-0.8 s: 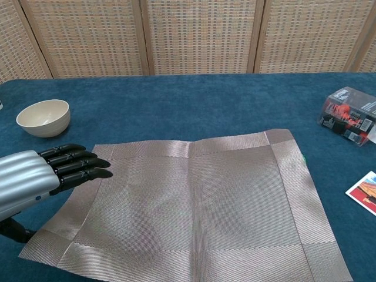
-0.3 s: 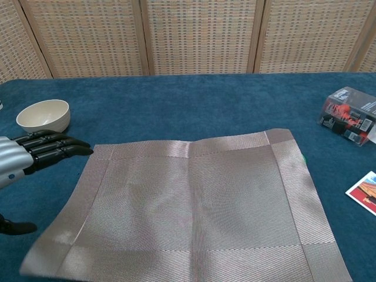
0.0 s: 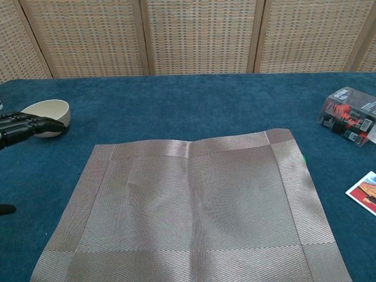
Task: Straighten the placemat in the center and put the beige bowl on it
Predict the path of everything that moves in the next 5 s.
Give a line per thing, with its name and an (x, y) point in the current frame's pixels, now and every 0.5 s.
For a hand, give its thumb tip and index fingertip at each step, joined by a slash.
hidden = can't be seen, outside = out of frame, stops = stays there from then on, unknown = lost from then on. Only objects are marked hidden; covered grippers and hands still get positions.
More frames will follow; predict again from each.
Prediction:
beige bowl: (44, 118) (44, 118) (44, 118) (44, 118) (44, 118) (44, 118) (43, 116) (61, 105) (124, 126) (171, 157) (190, 172)
five-fingered robot hand: (15, 209)/(65, 129) outside outside (11, 138)/(23, 116) (28, 139)/(34, 123) (34, 135)/(36, 125) (29, 133)/(31, 128) (46, 125)/(46, 121) (102, 148)/(104, 144) (146, 176)/(148, 173) (164, 190)/(167, 187)

